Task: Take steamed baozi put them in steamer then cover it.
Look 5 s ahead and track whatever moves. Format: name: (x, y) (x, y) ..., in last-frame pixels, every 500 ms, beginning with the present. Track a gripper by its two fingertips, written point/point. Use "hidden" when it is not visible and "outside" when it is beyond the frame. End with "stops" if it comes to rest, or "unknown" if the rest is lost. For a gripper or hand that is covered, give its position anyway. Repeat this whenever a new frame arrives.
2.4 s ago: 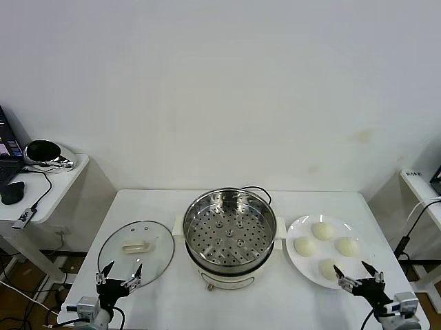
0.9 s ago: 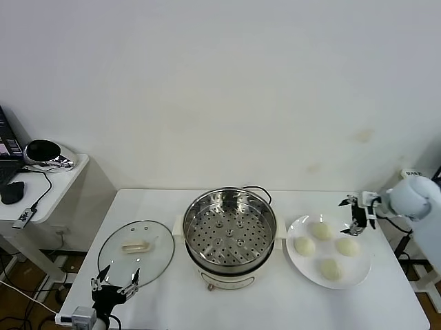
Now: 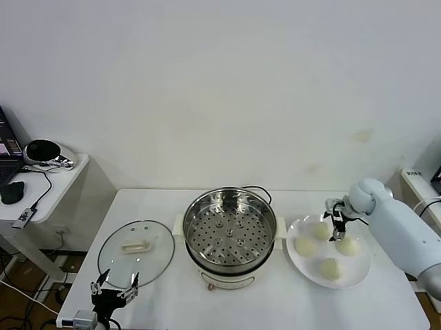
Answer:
white baozi: (322, 230) (322, 230) (322, 229) (317, 213) (296, 191) (249, 177) (236, 190) (232, 202) (229, 206) stops
robot's right gripper: (324, 218)/(328, 240) (321, 218)/(324, 239) (322, 223)/(324, 236) (322, 208)/(323, 220) (283, 174)/(286, 187) (236, 177)/(247, 187) (229, 193)/(243, 198) (225, 204)/(239, 208) (219, 204)/(240, 209) (220, 190)/(244, 201) (269, 174)/(284, 197)

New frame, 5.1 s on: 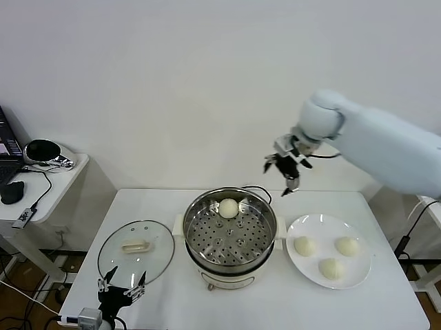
white baozi: (305, 246) (305, 246) (305, 246) (305, 246) (305, 246) (305, 246) (305, 245) (307, 241) (302, 209) (261, 207) (229, 219)
robot's left gripper: (119, 265)/(147, 269) (118, 266)/(146, 270) (118, 269)/(146, 273) (118, 270)/(146, 274) (120, 270)/(148, 274) (121, 271)/(149, 275) (121, 271)/(149, 275) (124, 268)/(152, 273) (124, 261)/(152, 266) (117, 254)/(147, 258) (116, 247)/(147, 251)
robot's right gripper: (281, 177)/(293, 201) (311, 207)/(317, 232) (313, 225)/(318, 249) (307, 232)/(312, 255) (304, 232)/(307, 255) (303, 234)/(307, 257) (304, 237)/(306, 255) (310, 231)/(311, 245) (298, 196)/(299, 212) (255, 197)/(258, 213) (222, 218)/(225, 233)

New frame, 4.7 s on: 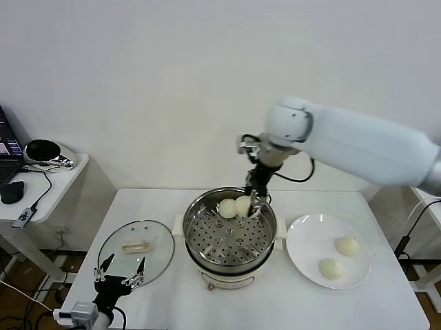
white baozi: (245, 206) (218, 228) (206, 230) (205, 230) stops
robot's left gripper: (115, 252)/(146, 256) (117, 245)/(148, 249) (120, 244)/(151, 248) (122, 244)/(153, 248) (125, 247)/(154, 251) (125, 257)/(154, 261) (127, 263)/(155, 268) (127, 267)/(155, 271) stops
robot's right gripper: (239, 204)/(242, 220) (216, 224)/(218, 239) (205, 223)/(207, 238) (204, 216)/(207, 238) (239, 195)/(245, 219) (300, 206)/(309, 230) (326, 235)/(336, 260) (331, 251)/(341, 276) (330, 256)/(338, 281) (329, 257)/(336, 281) (330, 258)/(335, 275)

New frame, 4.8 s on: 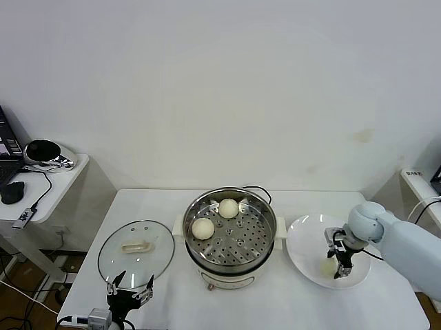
white baozi: (331, 268) (333, 253) (297, 202) (248, 203) (232, 217) (228, 231) (226, 245) (226, 253) stops
robot's left gripper: (127, 269)/(155, 273) (128, 267)/(156, 272) (119, 265)/(148, 268) (113, 262)/(143, 264) (115, 257)/(145, 258) (117, 256)/(147, 258) (118, 256)/(148, 258) (119, 256)/(149, 257) (122, 254)/(151, 256) (124, 255)/(154, 258) (126, 261)/(155, 264)
robot's right gripper: (329, 260)/(335, 277) (330, 240)/(335, 257) (285, 194)/(293, 210) (234, 200)/(250, 210) (220, 220)/(240, 221) (218, 236)/(238, 233) (216, 251)/(237, 250) (214, 254)/(242, 255) (234, 210)/(261, 224) (303, 187)/(314, 212) (342, 215)/(350, 239)

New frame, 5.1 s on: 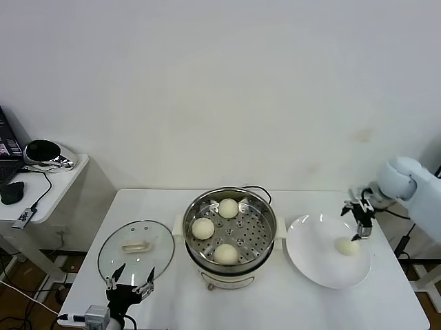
white baozi: (347, 246) (347, 246) (347, 246) (347, 246) (346, 242) (344, 233) (302, 206) (265, 205) (249, 218) (249, 226) (250, 228)
robot's left gripper: (126, 262)/(155, 265) (124, 265)/(153, 269) (124, 267)/(154, 271) (124, 268)/(153, 271) (125, 268)/(154, 272) (125, 265)/(154, 268) (123, 255)/(152, 259) (122, 249)/(152, 253) stops
robot's right gripper: (345, 218)/(353, 242) (350, 232)/(358, 255) (343, 232)/(351, 255) (344, 235)/(352, 257) (344, 237)/(348, 252) (340, 224)/(344, 239) (295, 195)/(299, 211) (261, 200)/(265, 216) (249, 213)/(253, 229) (248, 217)/(253, 236) (250, 196)/(255, 221)

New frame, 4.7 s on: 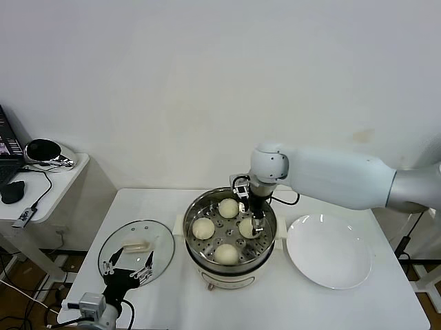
robot's left gripper: (124, 246)/(154, 250) (123, 245)/(153, 248) (127, 237)/(156, 240) (119, 226)/(148, 232) (113, 224)/(131, 239) (128, 235)/(136, 251) (128, 228)/(133, 244) (126, 223)/(132, 240) (123, 220)/(130, 236) (126, 225)/(130, 234) (125, 228)/(126, 229)
robot's right gripper: (248, 211)/(254, 235) (252, 180)/(253, 206) (284, 139)/(266, 159) (342, 174)/(319, 175) (364, 212)/(340, 208) (370, 224)/(345, 219) (373, 229)/(348, 224) (372, 233)/(347, 228) stops

